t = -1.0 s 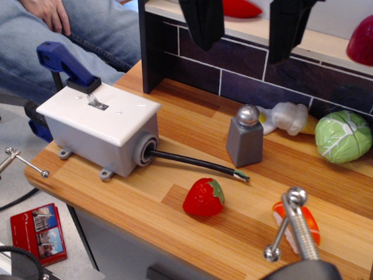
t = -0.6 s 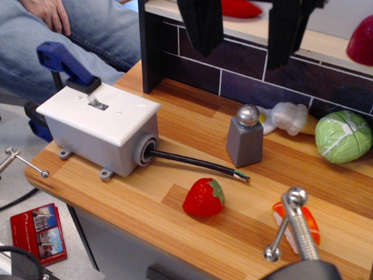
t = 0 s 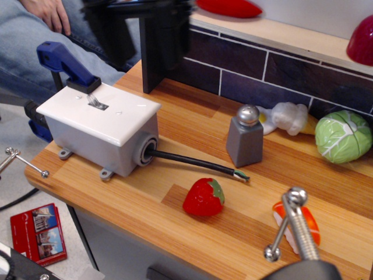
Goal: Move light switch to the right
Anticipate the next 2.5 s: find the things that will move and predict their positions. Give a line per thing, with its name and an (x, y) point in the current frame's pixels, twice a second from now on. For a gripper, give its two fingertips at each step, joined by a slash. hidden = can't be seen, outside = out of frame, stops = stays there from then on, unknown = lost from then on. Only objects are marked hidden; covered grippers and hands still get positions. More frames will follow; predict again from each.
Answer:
black robot gripper: (121, 64)/(174, 66) (84, 66)/(128, 67) (74, 69)/(116, 69) (68, 75)/(105, 77) (66, 86)/(102, 89) (71, 93)/(107, 97)

